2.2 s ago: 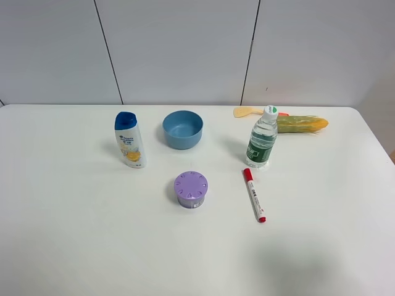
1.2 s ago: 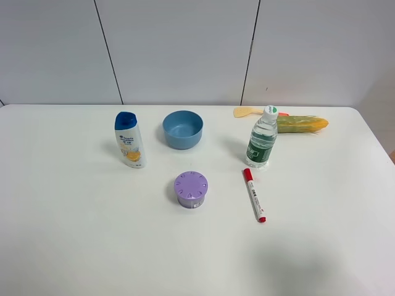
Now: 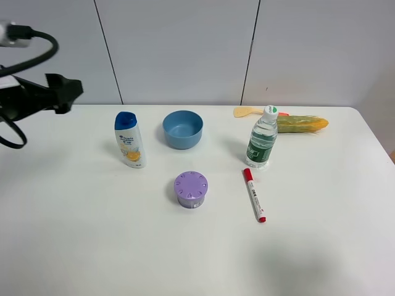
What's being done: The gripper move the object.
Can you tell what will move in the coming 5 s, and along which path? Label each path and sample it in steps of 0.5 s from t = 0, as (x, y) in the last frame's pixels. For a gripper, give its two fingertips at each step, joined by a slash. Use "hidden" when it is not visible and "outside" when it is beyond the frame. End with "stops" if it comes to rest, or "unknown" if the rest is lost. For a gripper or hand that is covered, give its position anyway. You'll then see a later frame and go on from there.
black robot gripper: (80, 86)/(71, 83) (165, 93)/(154, 89) (199, 112)/(184, 102) (233, 131)/(213, 115) (259, 131)/(234, 112) (274, 134)/(246, 112) (287, 143)/(255, 119) (288, 149)/(257, 124) (286, 144)/(256, 120) (288, 138)/(258, 116) (290, 139)/(259, 118)

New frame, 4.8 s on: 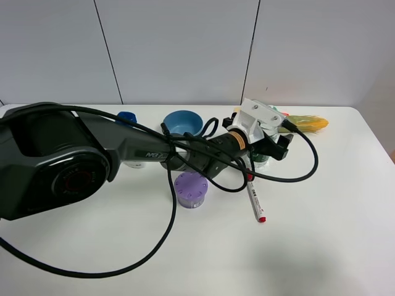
clear water bottle with green label: (262, 139) (262, 139) (265, 141) (268, 122) (270, 76) (222, 45) (128, 54) (78, 105) (81, 148) (97, 159) (104, 170)
black robot gripper: (291, 136)/(260, 115) (288, 142)/(258, 121) (282, 138)/(262, 125) (286, 121)/(264, 107) (292, 69)/(265, 58) (243, 32)/(217, 30) (147, 43)/(120, 40) (102, 98)/(70, 94) (101, 143)/(74, 137) (115, 152)/(89, 145) (122, 163)/(96, 156)

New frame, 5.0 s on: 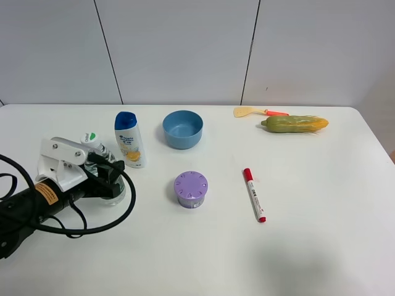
clear water bottle with green label: (104, 171) (107, 180) (107, 184) stops
black robot gripper: (122, 163)/(97, 157) (124, 173)/(98, 166) (126, 174)/(96, 165) (132, 177)/(91, 162) (134, 174)/(89, 159) (133, 168)/(88, 154) (127, 165)/(84, 153) (117, 109)/(73, 98) (109, 41)/(75, 32) (69, 23)/(41, 12) outside

